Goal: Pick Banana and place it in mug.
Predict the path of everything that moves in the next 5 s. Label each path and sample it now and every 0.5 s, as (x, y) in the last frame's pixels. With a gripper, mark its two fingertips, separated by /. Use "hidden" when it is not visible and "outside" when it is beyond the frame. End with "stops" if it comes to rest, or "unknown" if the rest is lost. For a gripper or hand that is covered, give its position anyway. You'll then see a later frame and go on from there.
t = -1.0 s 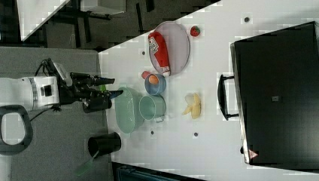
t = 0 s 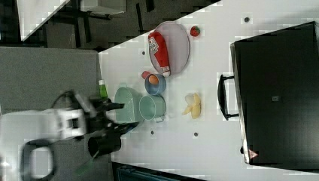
peeled yellow toy banana: (193, 106) (193, 106) (193, 106) (194, 105) (194, 103) (175, 103) (156, 106) (134, 115) (122, 121) (131, 119) (146, 113)
black two-finger gripper: (124, 106)/(139, 123) (155, 106)/(163, 117) (186, 107)/(186, 111) (202, 107)/(199, 108) (200, 107)/(198, 107) (183, 108)/(179, 108) (164, 111)/(160, 111) (141, 120)/(138, 120) (128, 127)/(125, 126) (135, 125)/(132, 124) (149, 121)/(145, 118)

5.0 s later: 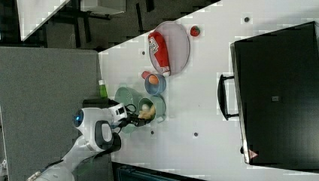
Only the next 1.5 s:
peeled yellow toy banana: (147, 113) (150, 110) (151, 109) (153, 108)
black two-finger gripper: (151, 121)/(147, 118) (136, 120)/(132, 124) (118, 118)/(118, 133) (99, 117)/(105, 143)

